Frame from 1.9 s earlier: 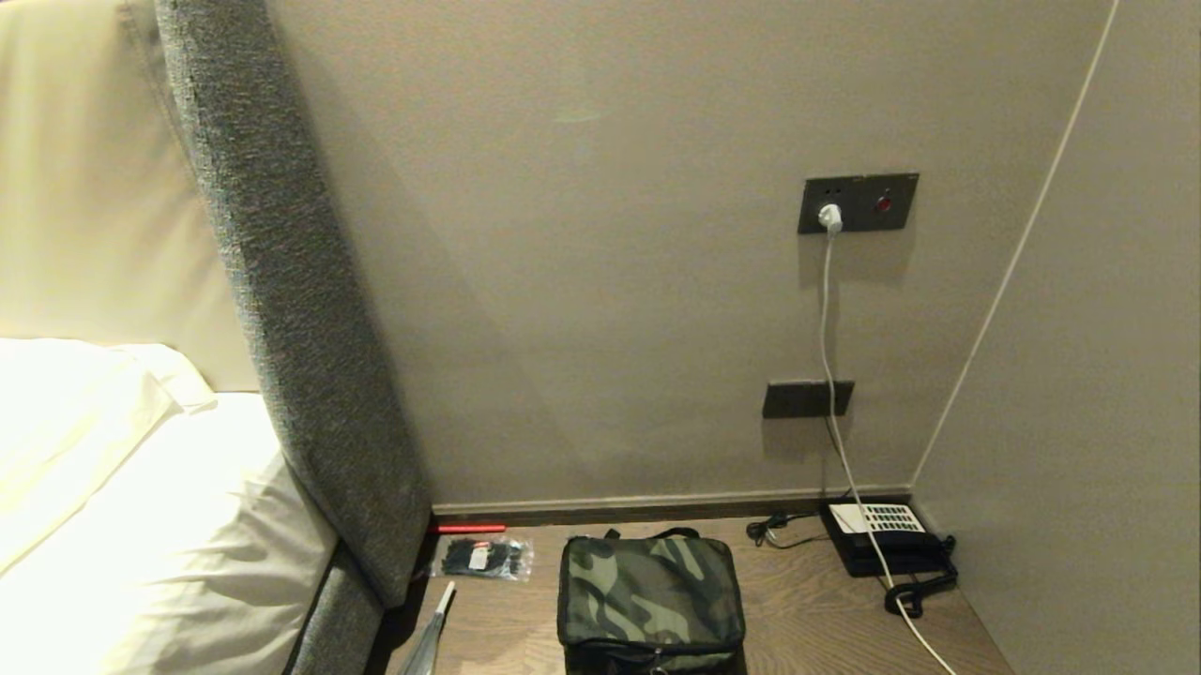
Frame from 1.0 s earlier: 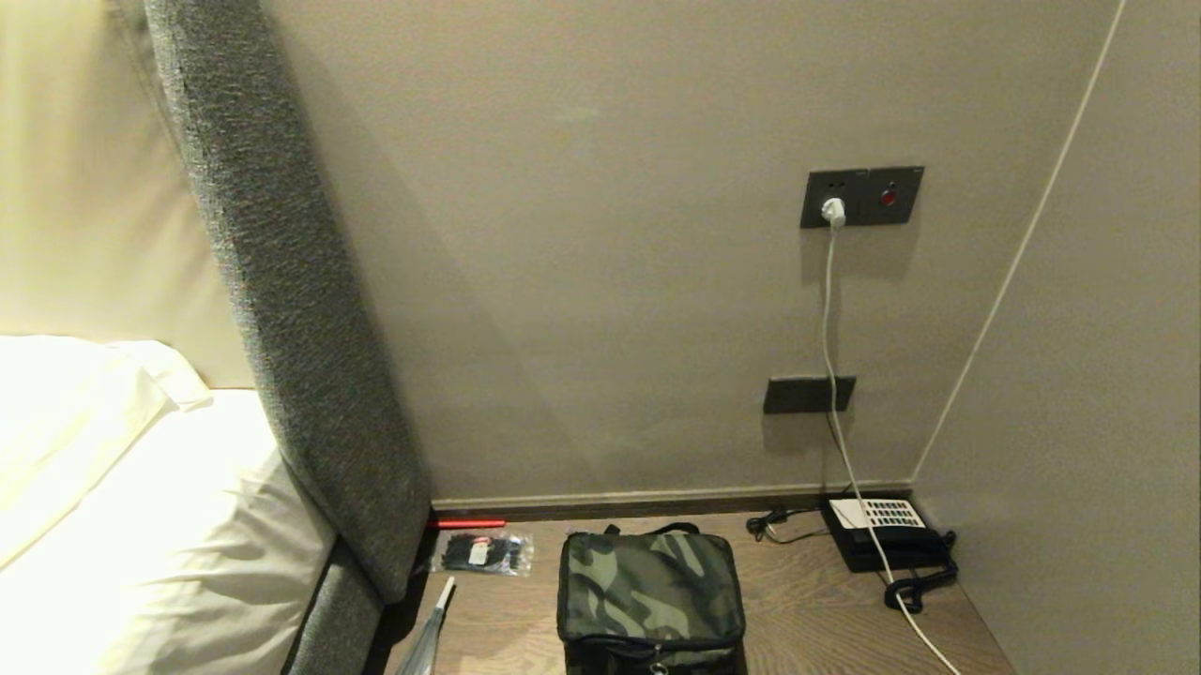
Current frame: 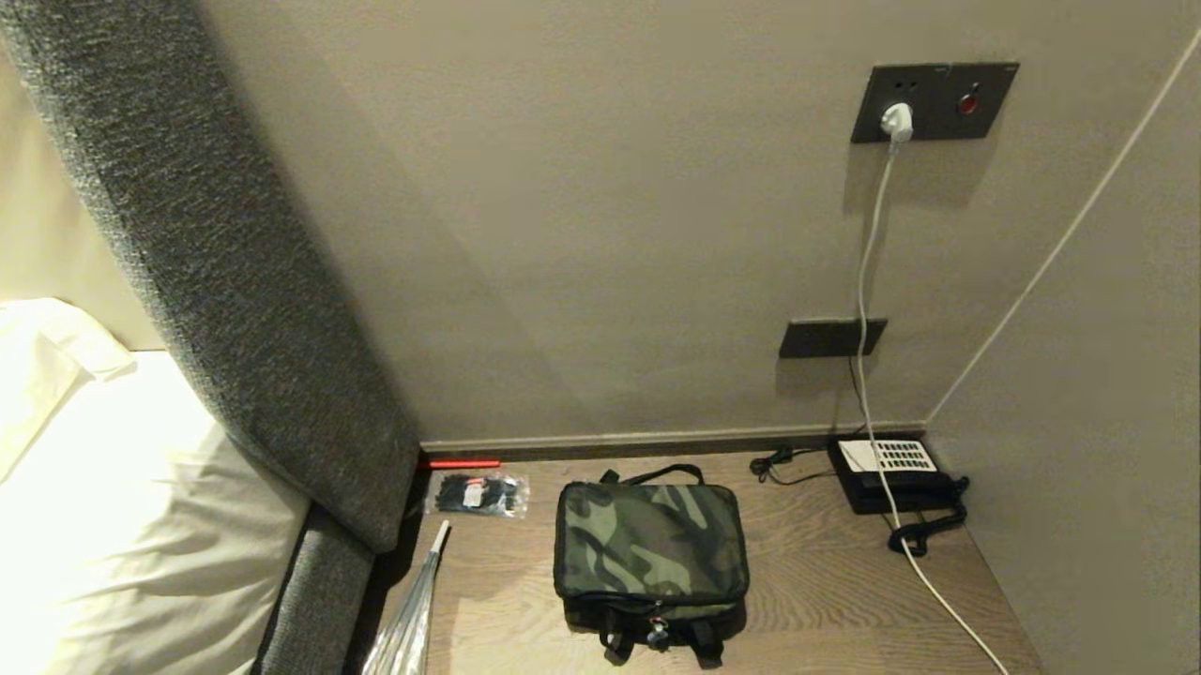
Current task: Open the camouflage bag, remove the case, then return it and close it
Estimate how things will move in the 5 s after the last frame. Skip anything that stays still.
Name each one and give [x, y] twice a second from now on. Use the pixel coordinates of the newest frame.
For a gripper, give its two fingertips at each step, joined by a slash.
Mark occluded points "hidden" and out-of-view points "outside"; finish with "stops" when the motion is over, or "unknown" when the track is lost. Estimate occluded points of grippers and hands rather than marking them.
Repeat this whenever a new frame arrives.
camouflage bag: [651, 557] [651, 531] [653, 508] [655, 485] [656, 465] [659, 445] [662, 430] [666, 415] stops
robot's right gripper: outside outside outside outside outside outside outside outside outside outside [955, 474]/[957, 474]

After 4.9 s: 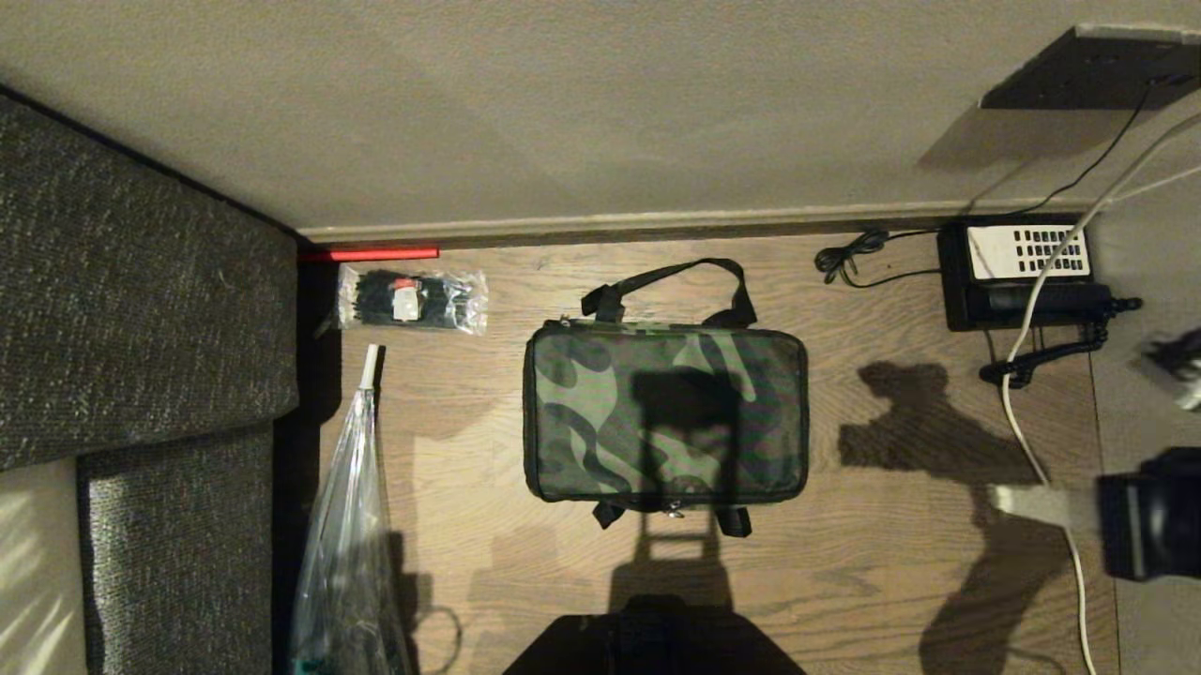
robot's right gripper: [1007, 478]/[1008, 478] [783, 547]/[815, 527] [710, 542]/[765, 518] [642, 506]/[714, 495] [638, 515]/[714, 505] [626, 495]/[701, 487] [641, 491]/[685, 486] [665, 492]/[666, 492] [677, 504]/[678, 503] [693, 506]/[695, 505] [716, 500]/[718, 500]

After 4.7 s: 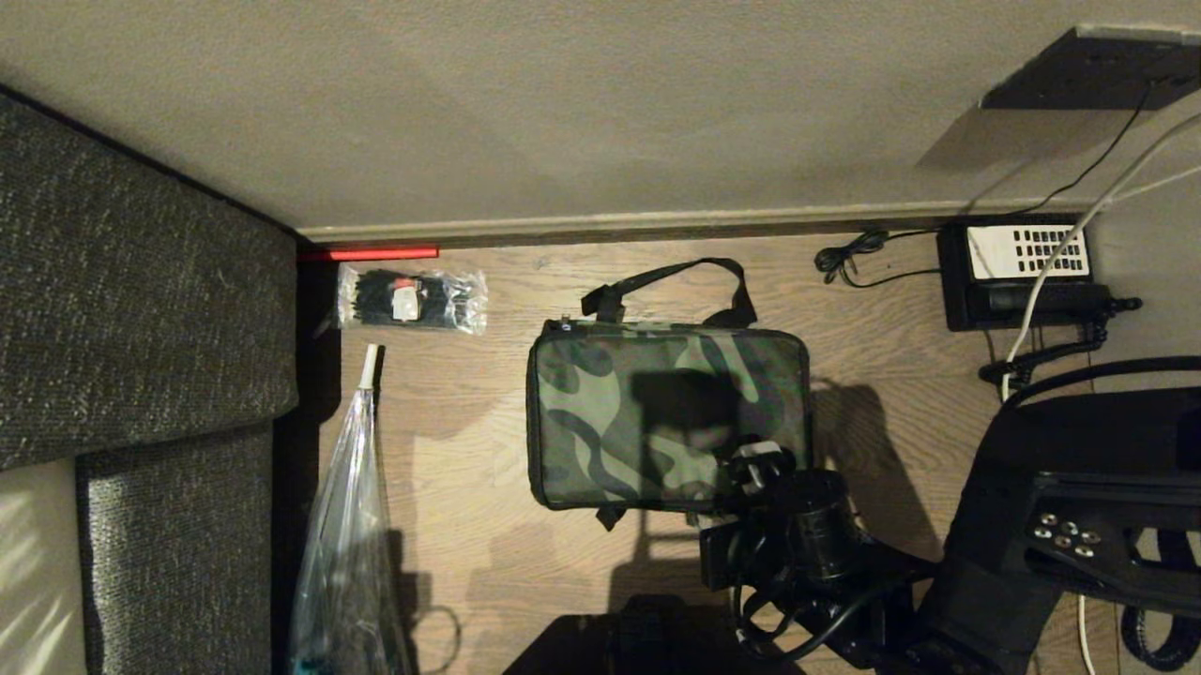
robot's right gripper: [700, 505]/[702, 504] [728, 501]/[729, 500] [753, 500]/[755, 500] [777, 491]/[779, 491] [799, 481]/[801, 481] [811, 479]/[813, 479] [818, 472]/[820, 472] [818, 467]/[820, 467] [814, 473]/[815, 473] [811, 466]/[812, 465] [796, 460]/[824, 455]

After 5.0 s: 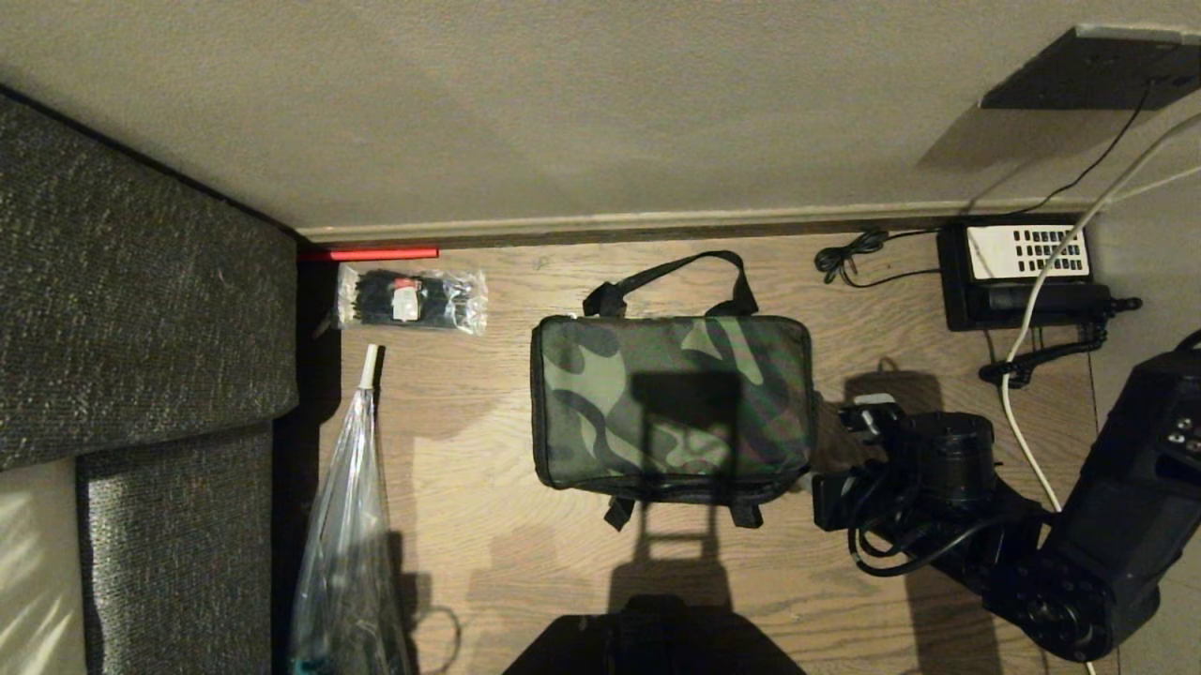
robot's right gripper: [796, 460]/[824, 455] [785, 492]/[840, 475] [793, 510]/[844, 470] [784, 500]/[833, 454] [782, 486]/[820, 451] [802, 469]/[803, 468] [806, 475]/[807, 474] [796, 490]/[819, 465] [781, 490]/[820, 449] [776, 481]/[817, 442] [797, 461]/[798, 460]

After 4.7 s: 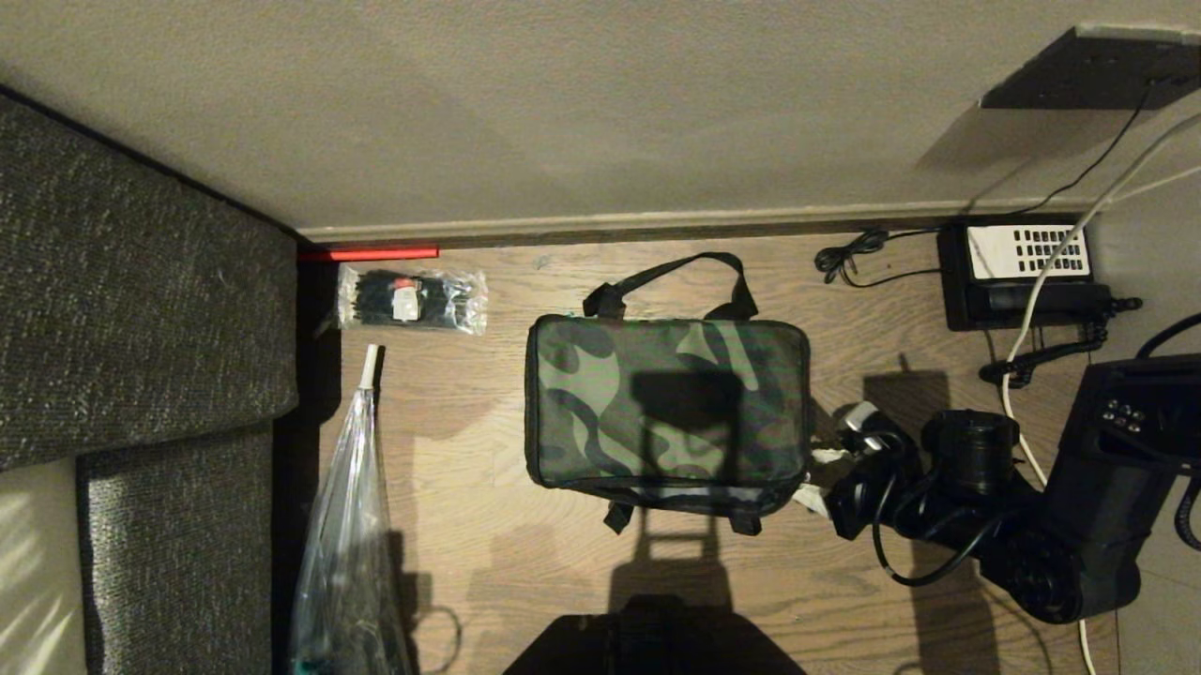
robot's right gripper: [782, 474]/[812, 445] [797, 461]/[798, 460] [801, 470]/[804, 467] [787, 483]/[817, 451] [773, 478]/[812, 438] [788, 454]/[790, 452] [790, 454]/[790, 452] [809, 440]/[810, 439] [820, 453]/[830, 446] [809, 449]/[846, 467] [798, 414]/[835, 469]

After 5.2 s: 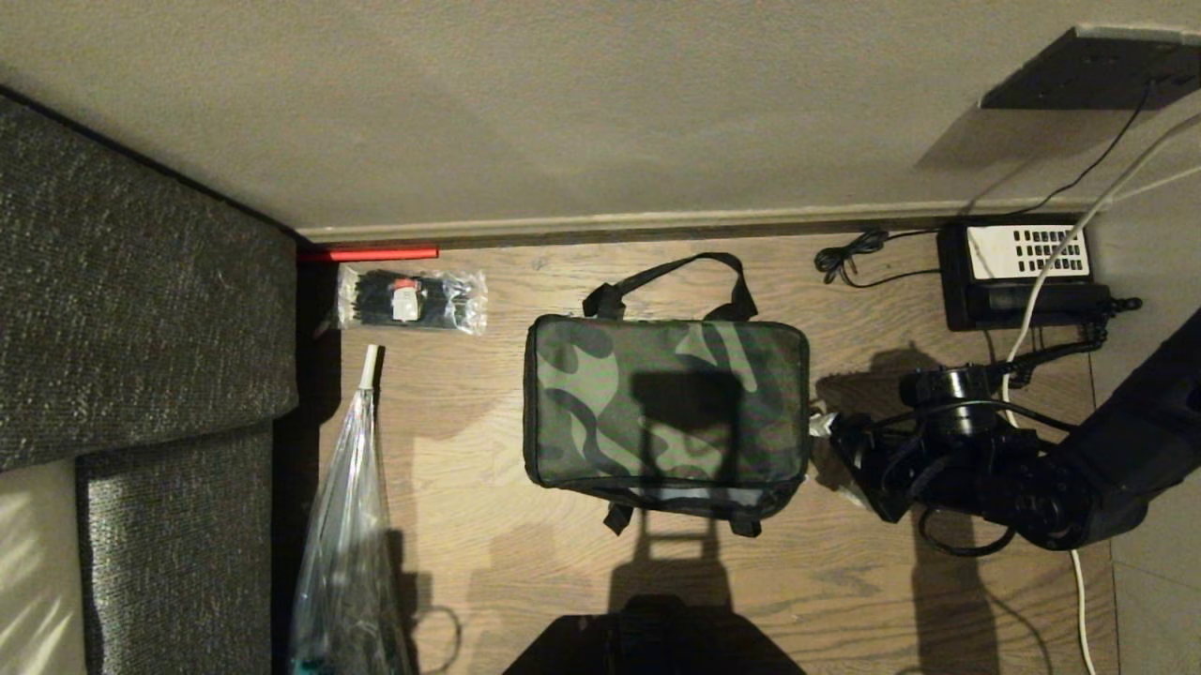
robot's right gripper: [796, 419]/[838, 477] [786, 426]/[838, 481] [801, 444]/[861, 495] [807, 368]/[825, 447] [801, 375]/[810, 458] [807, 389]/[811, 479] [798, 395]/[803, 487] [796, 386]/[830, 454] [826, 498]/[883, 514] [949, 618]/[989, 538] [874, 538]/[917, 464]

